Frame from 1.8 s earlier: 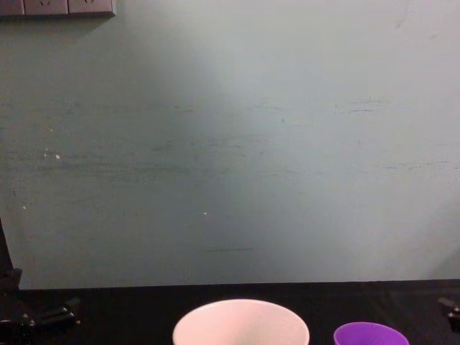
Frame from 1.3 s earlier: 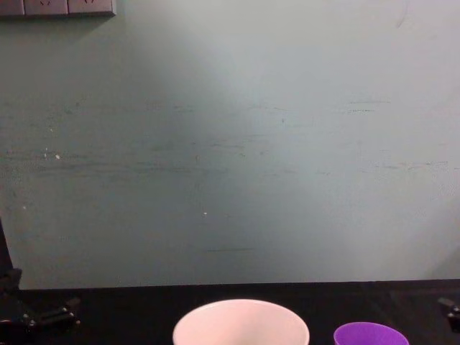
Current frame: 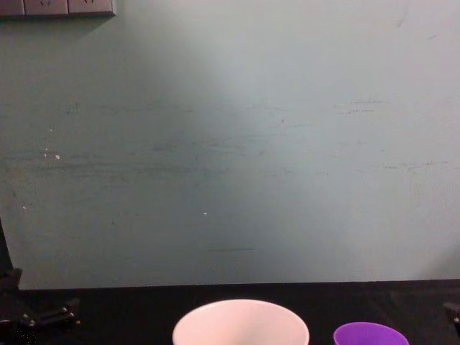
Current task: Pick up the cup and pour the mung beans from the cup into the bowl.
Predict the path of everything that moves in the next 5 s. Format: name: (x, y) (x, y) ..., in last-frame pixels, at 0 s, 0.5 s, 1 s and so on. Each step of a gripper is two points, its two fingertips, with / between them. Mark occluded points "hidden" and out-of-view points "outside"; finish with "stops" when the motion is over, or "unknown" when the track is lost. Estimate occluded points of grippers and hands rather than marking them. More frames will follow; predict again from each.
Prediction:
purple cup: (369, 344) (369, 344) (369, 344) (370, 339) (376, 309) (381, 279) (384, 262) stops
robot's right gripper: (447, 308)/outside outside outside outside/(380, 340) outside/(367, 332) (343, 252)/(379, 237) (346, 242)/(382, 227) stops

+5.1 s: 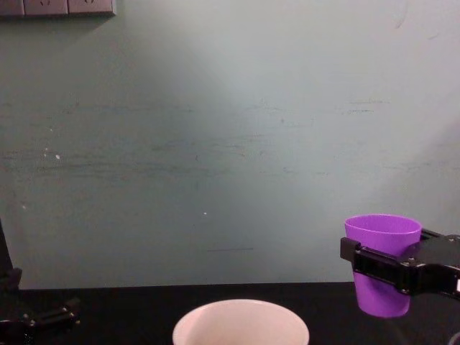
purple cup: (383, 265) (383, 265) (383, 265) (383, 265) (383, 265) (368, 261) (331, 263) (302, 268) (288, 275) (280, 277) (276, 276)
robot's right gripper: (345, 244)/(382, 229) (345, 244)/(382, 229) (345, 244)/(382, 229) (345, 244)/(382, 229) (345, 244)/(382, 229) (331, 246)/(366, 224) (292, 274)/(313, 229) (272, 292)/(279, 240) (266, 303)/(261, 250) (262, 307)/(250, 255) (261, 309)/(246, 257)

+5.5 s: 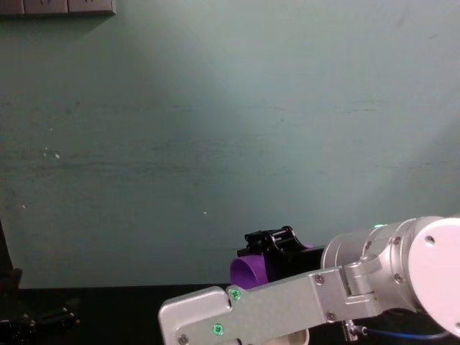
purple cup: (273, 275) (271, 275) (270, 277) (269, 278) (268, 279) (266, 280) (262, 283) (257, 284) (257, 281) (282, 263) (324, 245)
mung beans: hidden hidden hidden hidden hidden (247, 313) (237, 328) hidden hidden hidden hidden
robot's right gripper: (259, 310)/(243, 258) (258, 311)/(241, 259) (256, 314)/(239, 262) (256, 316)/(238, 264) (256, 317)/(237, 266) (257, 315)/(235, 265) (256, 316)/(227, 270) (262, 317)/(221, 283) (259, 315)/(218, 282) (273, 298)/(243, 253) (304, 267)/(305, 212)

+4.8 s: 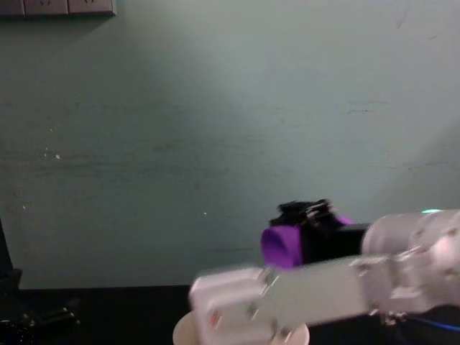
purple cup: (306, 246) (351, 244) (369, 262) (381, 273) (383, 275) (382, 298) (372, 320) (369, 328) (368, 333) stops
robot's right gripper: (288, 281)/(274, 228) (321, 259)/(341, 209) (339, 267)/(374, 234) (340, 267)/(375, 235) (344, 268)/(378, 237) (349, 288)/(382, 263) (339, 314)/(370, 294) (336, 322)/(366, 303) (331, 319)/(370, 296) (340, 269)/(386, 246) (398, 233)/(448, 215)

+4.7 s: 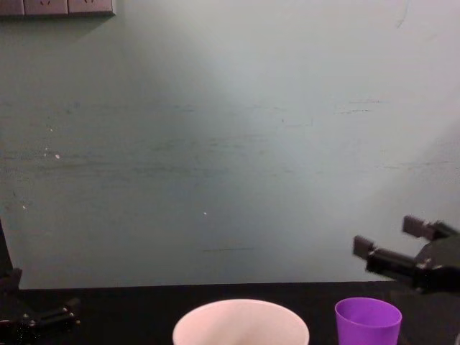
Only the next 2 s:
robot's right gripper: (357, 243)/(404, 222) (429, 258)/outside (444, 321)/outside (441, 316)/outside (440, 316)/outside

